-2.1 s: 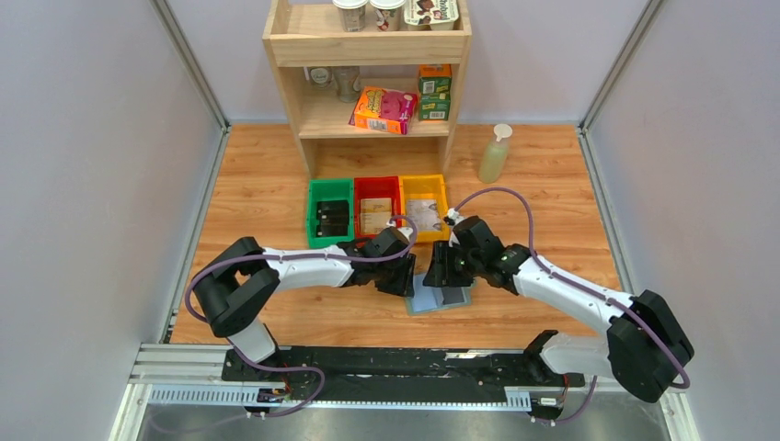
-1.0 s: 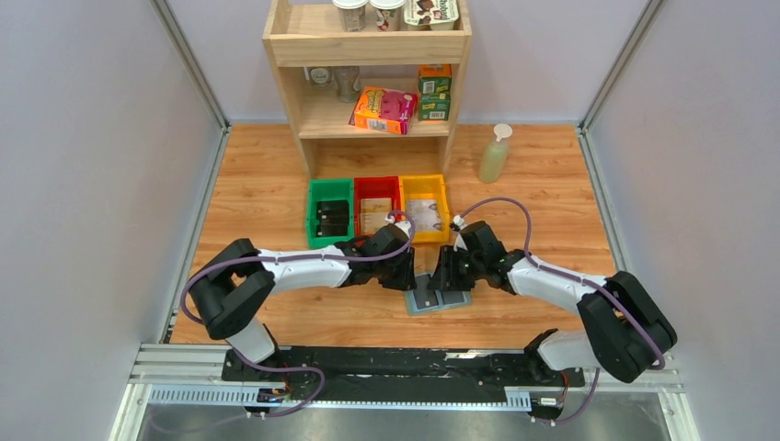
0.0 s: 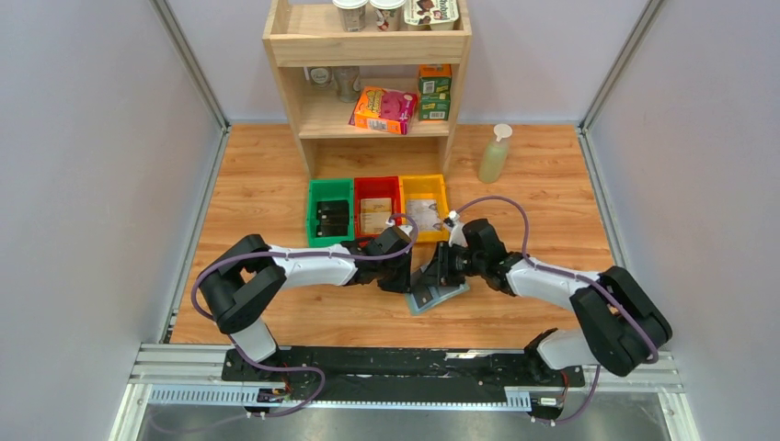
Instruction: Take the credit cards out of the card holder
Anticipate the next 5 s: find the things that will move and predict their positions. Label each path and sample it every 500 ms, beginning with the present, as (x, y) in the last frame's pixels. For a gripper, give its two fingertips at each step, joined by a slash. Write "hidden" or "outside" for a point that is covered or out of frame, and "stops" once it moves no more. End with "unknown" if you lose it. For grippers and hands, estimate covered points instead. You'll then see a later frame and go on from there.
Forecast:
black credit card: (422, 291) (426, 289) (429, 287) (432, 285) (431, 286) (429, 288) (430, 287) (442, 276) (454, 265) (459, 253) (462, 247)
robot's left gripper: (410, 291)/(410, 291) (409, 291)/(409, 291) (410, 289)/(410, 289) (410, 289)/(410, 289) (410, 289)/(410, 289) (410, 289)/(410, 289) (410, 289)/(410, 289) (410, 289)/(410, 289) (390, 275)/(407, 278) (403, 260)/(419, 258) (436, 255)/(447, 253)
robot's right gripper: (417, 281)/(420, 282) (413, 285)/(418, 287) (425, 279)/(429, 281) (437, 276)/(439, 277) (442, 275)/(445, 277) (438, 280)/(441, 282) (436, 282)/(436, 282) (454, 279)/(454, 279) (466, 264)/(466, 264) (471, 251)/(471, 251) (474, 248)/(474, 248)

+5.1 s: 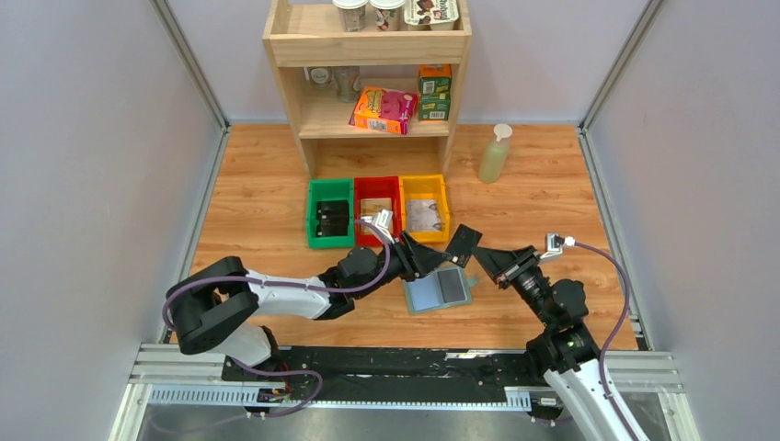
black credit card: (463, 245) (456, 245) (426, 238) (357, 224) (334, 220) (335, 218) hidden hidden hidden (333, 218) (333, 218)
robot's left gripper: (441, 256)/(450, 254) (453, 250)/(453, 250) (426, 242)/(426, 242) (340, 219)/(340, 219) (322, 223)/(322, 223) (328, 223)/(328, 223) (315, 216)/(322, 218) (317, 203)/(328, 207) (369, 248)/(385, 252) (408, 279)/(423, 283) (413, 289)/(423, 291)
robot's right gripper: (473, 248)/(473, 248) (470, 249)/(470, 249) (470, 250)/(476, 258) (463, 254)/(479, 258) (460, 258)/(478, 259) (460, 258)/(478, 259) (460, 259)/(478, 259) (460, 259)/(481, 260) (440, 273)/(463, 277) (442, 286)/(467, 290) (442, 288)/(464, 291)

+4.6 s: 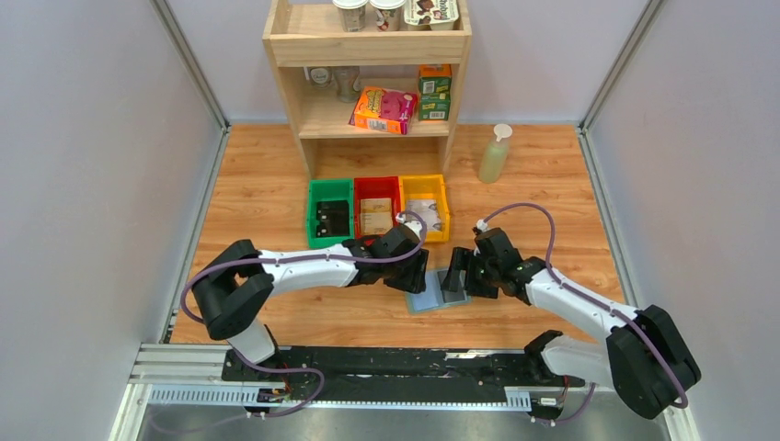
black credit card: (452, 286) hidden hidden (427, 289) stops
robot's right gripper: (442, 287)/(467, 291) (440, 288)/(461, 291) (423, 285)/(442, 285) (431, 281)/(454, 282) (444, 266)/(467, 267) (429, 275)/(445, 276) (425, 281)/(436, 283) (426, 280)/(438, 281) stops

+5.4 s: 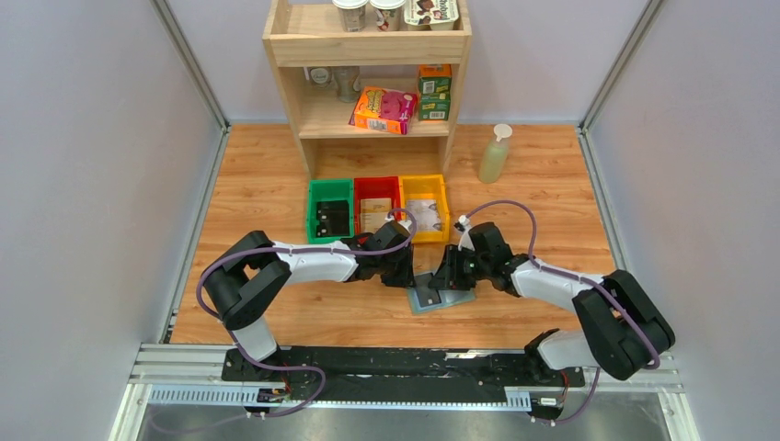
black credit card: (428, 290) (425, 291) (428, 289) (428, 289) (428, 289) (428, 289) (428, 289) (430, 288) (440, 282) (454, 267) (454, 247)
robot's left gripper: (415, 286)/(415, 286) (415, 286)/(415, 286) (416, 286)/(416, 286) (417, 286)/(417, 286) (417, 286)/(417, 286) (417, 286)/(417, 286) (417, 286)/(417, 286) (417, 286)/(417, 286) (417, 286)/(417, 286) (412, 285)/(416, 285) (392, 257)/(408, 258)
robot's right gripper: (428, 284)/(435, 285) (427, 283)/(433, 284) (437, 281)/(439, 282) (438, 282)/(440, 283) (442, 275)/(444, 276) (438, 283)/(441, 284) (436, 283)/(439, 284) (434, 283)/(434, 283) (448, 278)/(448, 278) (461, 264)/(461, 264) (464, 246)/(464, 246)

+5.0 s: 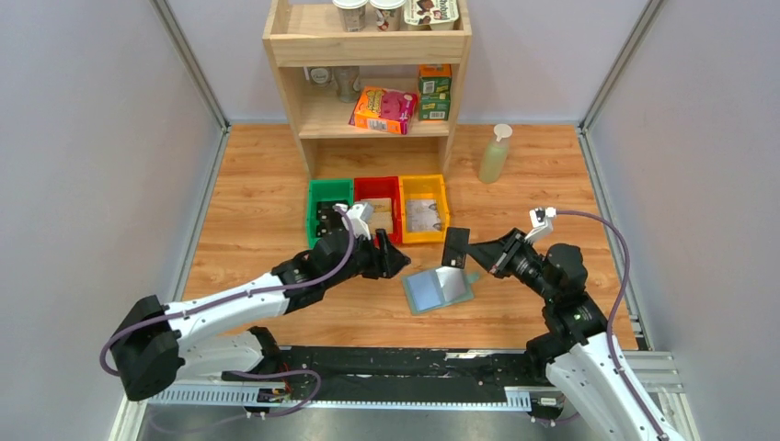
black credit card: (455, 247) (446, 244) (446, 238) (446, 237) (437, 238) (379, 228) (333, 219) stops
robot's left gripper: (393, 257)/(409, 258) (408, 249)/(419, 249) (424, 249)/(432, 247) (433, 246)/(436, 244) (427, 245)/(427, 245) (378, 225)/(378, 225) (323, 220)/(323, 220) (330, 217)/(330, 217) (316, 211)/(327, 212) (302, 193)/(319, 196) (262, 222)/(287, 222)
robot's right gripper: (464, 246)/(464, 246) (455, 245)/(455, 245) (456, 240)/(456, 240) (455, 239)/(455, 239) (455, 241)/(457, 243) (473, 243)/(493, 246) (471, 253)/(499, 251) (474, 256)/(504, 253) (490, 250)/(522, 249) (533, 242)/(571, 249) (566, 245)/(606, 257)

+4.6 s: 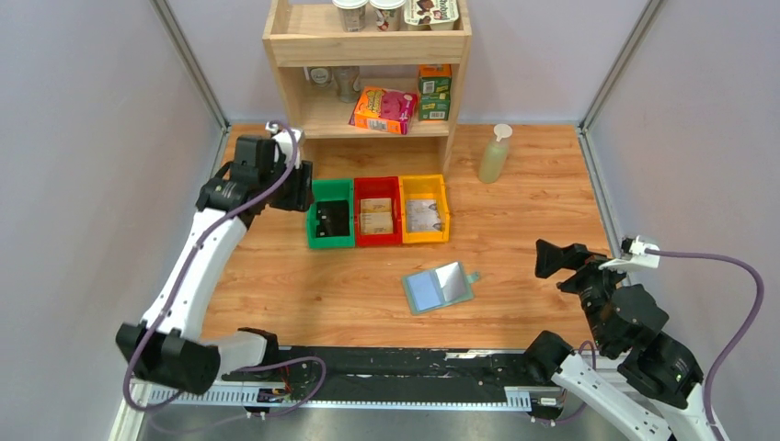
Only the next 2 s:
robot's left gripper: (294, 196)/(314, 199) (257, 226)/(282, 226) (231, 242)/(257, 236) (207, 248)/(234, 238) (200, 248)/(226, 236)
robot's right gripper: (541, 241)/(579, 249) (569, 246)/(608, 258) stops

